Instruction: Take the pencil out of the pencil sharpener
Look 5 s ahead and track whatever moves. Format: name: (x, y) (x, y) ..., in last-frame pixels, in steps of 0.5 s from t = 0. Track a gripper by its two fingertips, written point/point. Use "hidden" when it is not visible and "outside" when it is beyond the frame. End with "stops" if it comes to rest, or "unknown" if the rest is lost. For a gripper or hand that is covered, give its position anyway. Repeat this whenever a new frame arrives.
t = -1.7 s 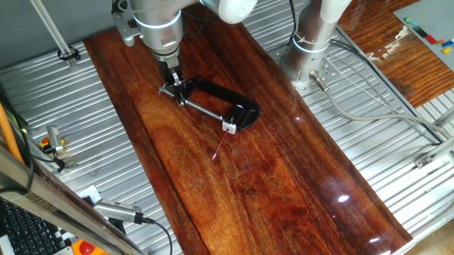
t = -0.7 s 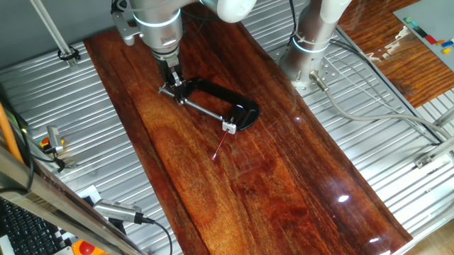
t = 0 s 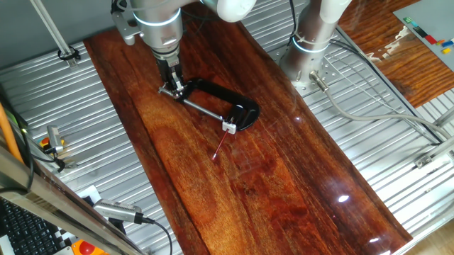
gripper: (177, 97)/(174, 91) (175, 94)/(175, 94) (175, 94)/(175, 94) (176, 93)/(176, 93) (176, 95)/(176, 95) (175, 98)/(175, 98) (175, 99)/(175, 99) (176, 101)/(176, 101) (183, 112)/(183, 112) (196, 122)/(196, 122) (198, 124)/(198, 124)

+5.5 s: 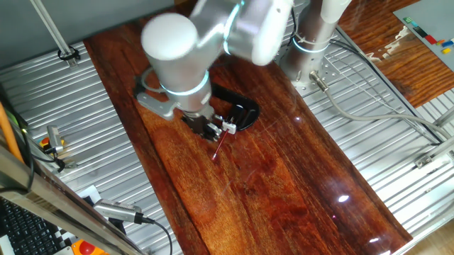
gripper: (209, 139)/(207, 137) (220, 145)/(210, 139) (220, 146)/(209, 140) (220, 149)/(210, 143) (222, 148)/(211, 143) (222, 148)/(212, 143) (225, 150)/(215, 145) (225, 152)/(215, 146) (222, 150)/(217, 148) (219, 150)/(217, 150) (214, 155)/(212, 154)

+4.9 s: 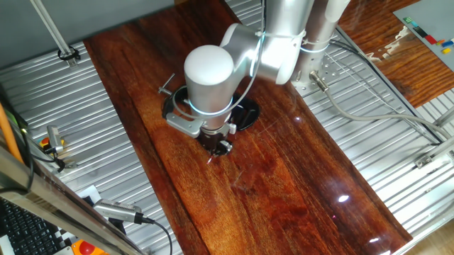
red pencil: (220, 144) (216, 150) (214, 153) (211, 157) (216, 159) (218, 160) (221, 161) (224, 162) (227, 163) stops
gripper: (215, 154)/(213, 153) (210, 160)/(209, 159) (206, 164)/(205, 164) (203, 169)/(202, 168) (205, 171)/(204, 170) (207, 171)/(206, 170) (213, 173)/(212, 171) (213, 173)/(212, 171) (216, 173)/(215, 172) (219, 172)/(218, 171) (221, 174)/(217, 170)

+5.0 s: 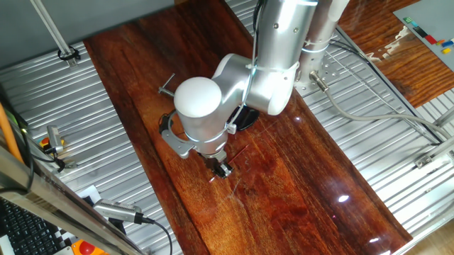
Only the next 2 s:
gripper: (221, 174)/(217, 170) (213, 164)/(213, 164) (210, 160)/(210, 160) (206, 155)/(206, 155) (190, 133)/(190, 133)

